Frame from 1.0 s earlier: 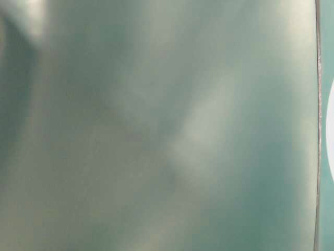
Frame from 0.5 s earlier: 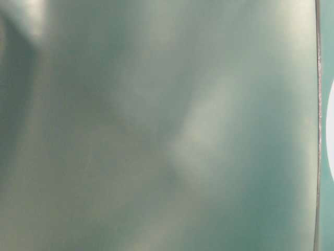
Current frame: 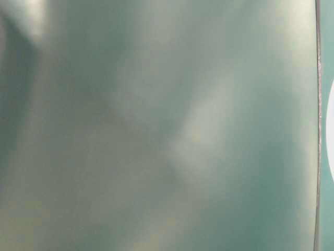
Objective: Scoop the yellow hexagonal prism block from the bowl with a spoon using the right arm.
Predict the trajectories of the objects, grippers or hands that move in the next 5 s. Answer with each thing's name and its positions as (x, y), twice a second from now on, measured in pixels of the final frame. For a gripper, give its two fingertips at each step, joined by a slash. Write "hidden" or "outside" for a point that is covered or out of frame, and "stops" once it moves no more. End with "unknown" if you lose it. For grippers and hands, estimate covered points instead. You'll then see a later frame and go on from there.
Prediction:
black robot gripper: outside outside outside outside outside outside outside outside outside (328, 65)/(329, 58) (333, 81)/(333, 75)

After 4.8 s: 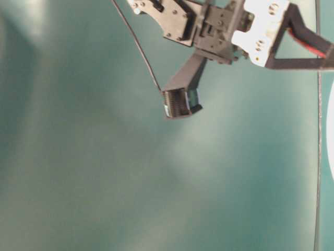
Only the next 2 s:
red plastic spoon: (333, 59) hidden (333, 121) (273, 104) (212, 87)
black robot gripper: (333, 66)/(333, 60) (333, 105)/(333, 98) (333, 126)/(333, 120) (271, 99)/(274, 94) (207, 72)/(215, 69)

